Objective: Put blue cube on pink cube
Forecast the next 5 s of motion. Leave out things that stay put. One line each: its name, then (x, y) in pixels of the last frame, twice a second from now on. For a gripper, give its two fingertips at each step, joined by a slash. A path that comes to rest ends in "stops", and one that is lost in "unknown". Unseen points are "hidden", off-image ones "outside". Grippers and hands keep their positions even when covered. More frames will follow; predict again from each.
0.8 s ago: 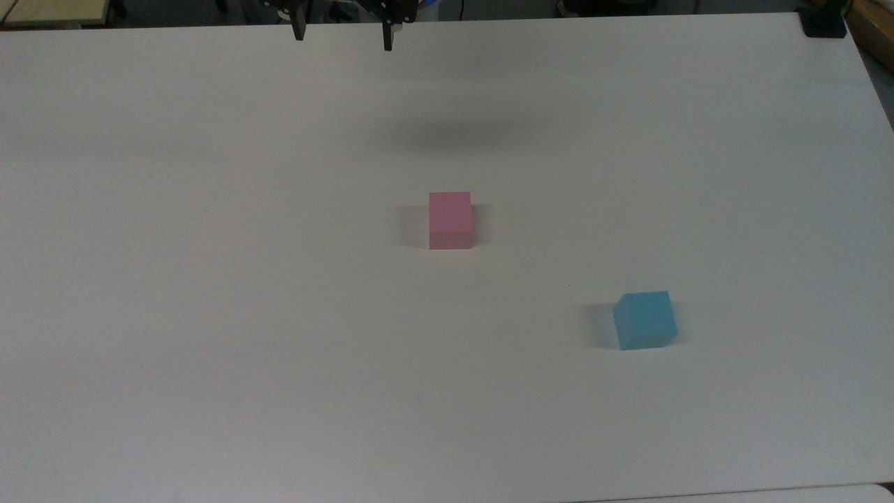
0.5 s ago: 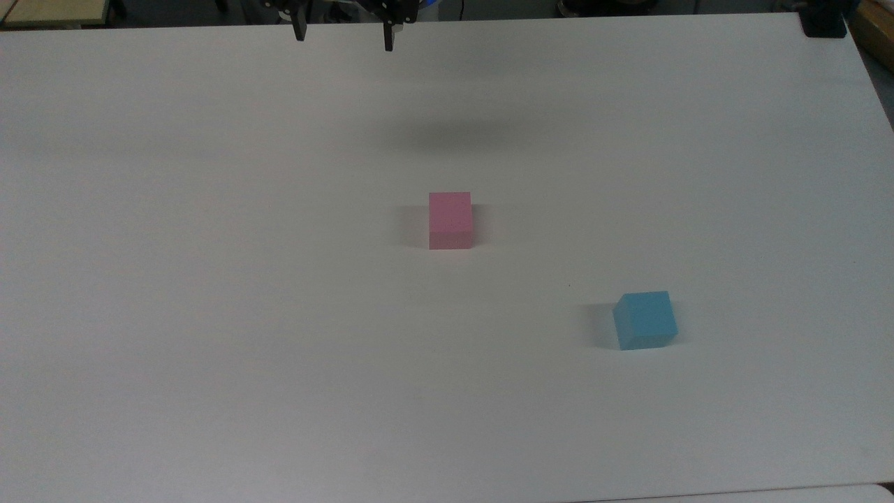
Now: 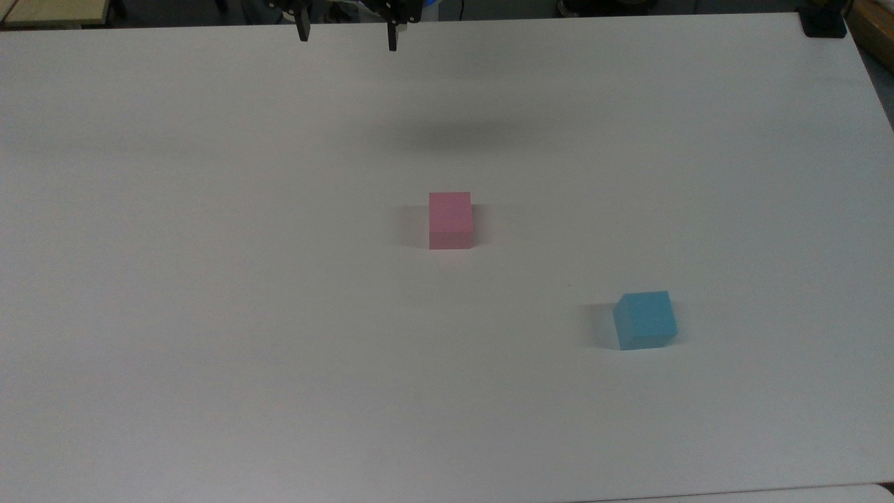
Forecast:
blue cube: (645, 320) (645, 320) (645, 320) (645, 320) (645, 320) (645, 320) (645, 320) (647, 317) (660, 294) (670, 268) (648, 226)
gripper: (308, 35)/(389, 44) (351, 46)/(432, 50) (447, 123)/(526, 122) (505, 165)/(582, 164) (569, 258)/(638, 256) (605, 300)/(672, 297) (615, 308)/(680, 304) (616, 320)/(673, 317) (629, 324)/(669, 321) (646, 265)/(695, 264) (637, 230)/(688, 230)

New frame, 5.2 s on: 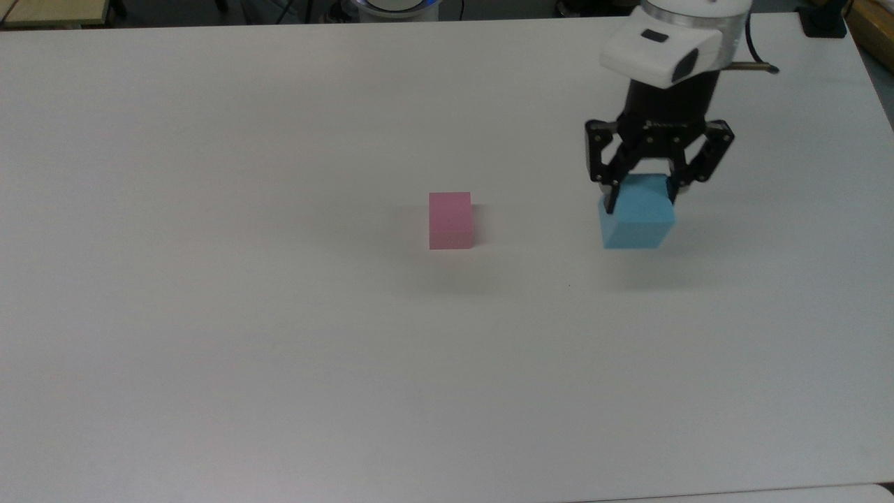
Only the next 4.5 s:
blue cube: (637, 211) (532, 132) (477, 140) (448, 172) (440, 195) (437, 202) (449, 201) stops
gripper: (611, 208)/(661, 208) (507, 126)/(557, 129) (441, 139)/(486, 140) (425, 168)/(467, 168) (419, 193)/(459, 193) (416, 200)/(456, 202) (429, 197)/(469, 201) (419, 190)/(483, 196) (415, 160)/(483, 169) (370, 77)/(446, 82)

